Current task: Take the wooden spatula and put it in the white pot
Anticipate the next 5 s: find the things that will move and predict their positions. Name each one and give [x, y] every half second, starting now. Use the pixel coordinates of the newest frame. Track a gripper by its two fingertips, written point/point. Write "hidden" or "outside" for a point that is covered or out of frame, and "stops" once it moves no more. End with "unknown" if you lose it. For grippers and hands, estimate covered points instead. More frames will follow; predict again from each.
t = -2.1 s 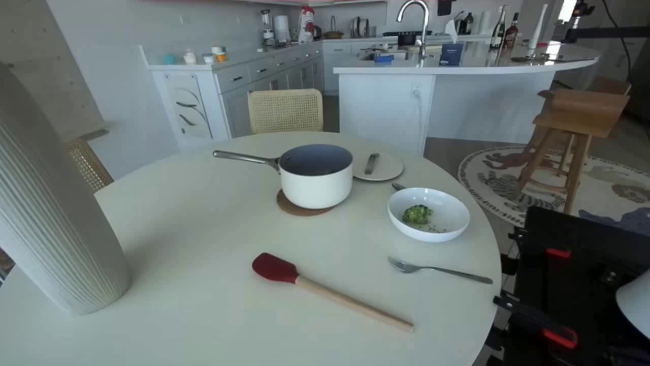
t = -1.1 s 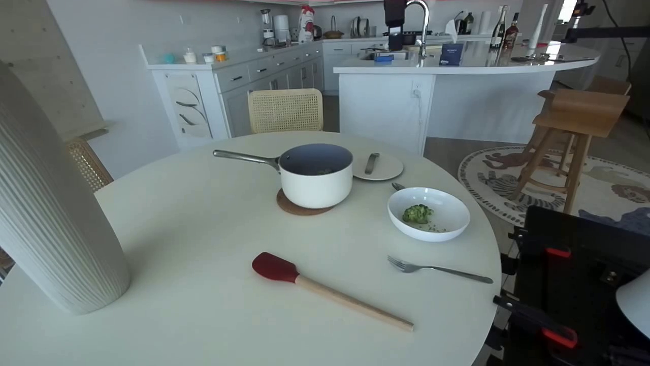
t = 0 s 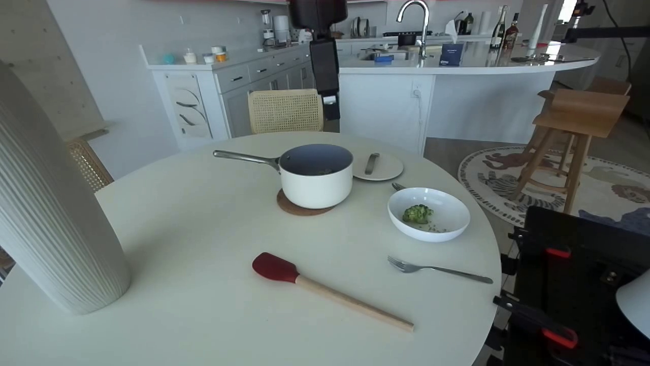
red-tipped wooden spatula: [327, 293] [327, 293] [327, 293] [327, 293] [327, 293] [327, 293] [327, 293] [327, 293] [327, 293] [325, 295] [322, 280]
gripper: [329, 98]/[331, 118] [323, 132]/[320, 158] [333, 205]/[316, 256] [378, 245]/[351, 301] [376, 222]/[352, 260] [353, 236]/[331, 272] [345, 264]/[324, 303] [348, 282]/[328, 323] [344, 293]/[330, 324] [341, 298]/[336, 307] [343, 292]/[339, 300]

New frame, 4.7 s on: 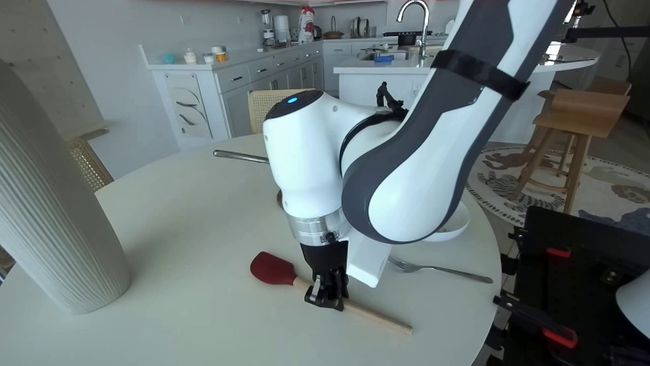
red-tipped wooden spatula: [325, 295] [320, 272] [347, 216] [377, 157] [401, 109] [411, 90] [403, 86] [382, 95] [379, 102] [378, 116] [367, 129]
gripper: [341, 298]/[337, 306] [338, 279]/[334, 287] [337, 231]/[333, 240] [386, 171]/[382, 181] [414, 105]/[412, 109] [442, 82]/[443, 83] [414, 87]/[416, 87] [390, 99]/[391, 99] [393, 98]/[394, 96] [390, 114]/[391, 113] [378, 127]/[379, 126]

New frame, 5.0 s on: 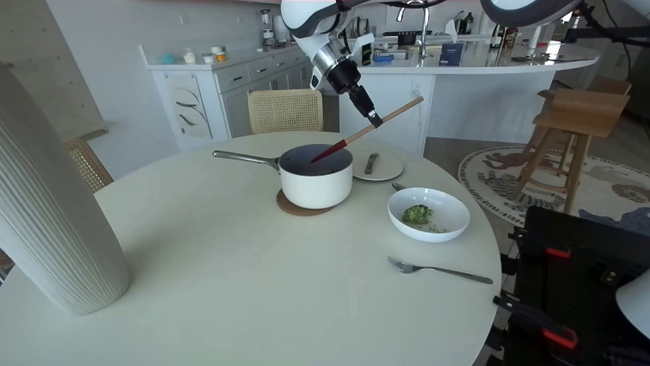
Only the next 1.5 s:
red-tipped wooden spatula: [367, 129] [360, 141] [356, 145] [355, 145]
gripper: [378, 127]/[379, 126] [376, 131]/[376, 130] [372, 126]/[374, 122] [362, 108]/[365, 107]

